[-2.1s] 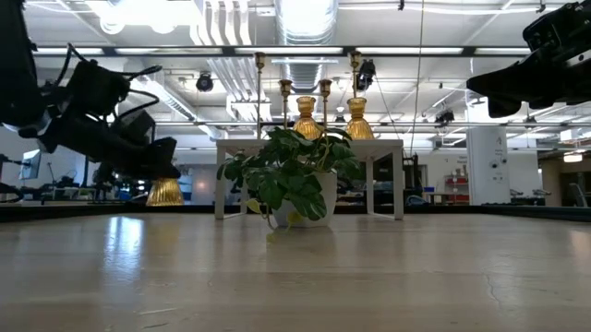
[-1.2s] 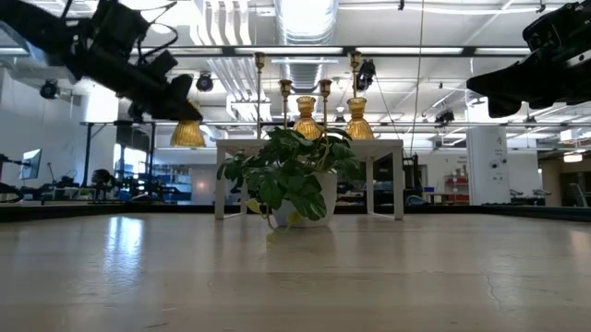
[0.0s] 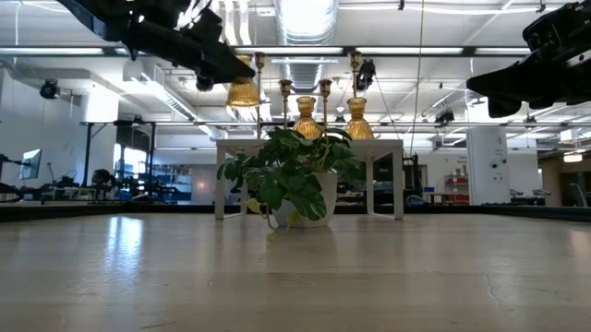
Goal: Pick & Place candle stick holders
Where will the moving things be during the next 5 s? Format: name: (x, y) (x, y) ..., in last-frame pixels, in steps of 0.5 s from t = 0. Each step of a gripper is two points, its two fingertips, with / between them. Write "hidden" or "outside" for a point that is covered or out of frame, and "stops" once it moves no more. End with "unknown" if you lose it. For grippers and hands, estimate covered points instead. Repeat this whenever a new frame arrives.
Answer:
amber ribbed glass candle holder: (243, 82) (254, 93) (254, 109) (260, 119) stops
robot's left gripper: (248, 64)/(250, 60) (260, 73)/(262, 69) (262, 89)/(263, 86) (269, 102)/(269, 99) (268, 102)/(269, 99) (266, 105)/(267, 102) (266, 106)/(266, 103) (266, 106)/(266, 103) (265, 107)/(266, 102) (264, 110)/(266, 102) (262, 114)/(265, 104)

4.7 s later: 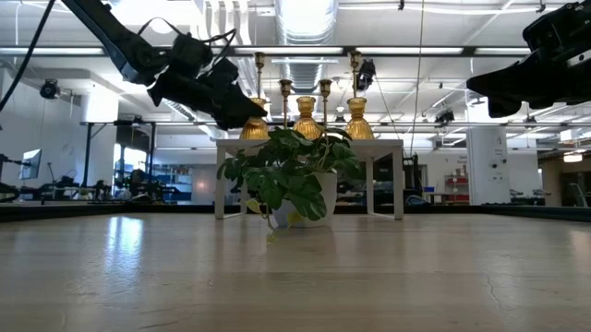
robot's left gripper: (264, 110)/(266, 101) (260, 112)/(262, 102) (236, 90)/(233, 77) (215, 20)/(212, 7) outside (123, 22)/(103, 11) (113, 37)/(88, 30) (130, 52)/(111, 44) (144, 74)/(132, 66) (142, 70)/(130, 62) (143, 69)/(130, 62)

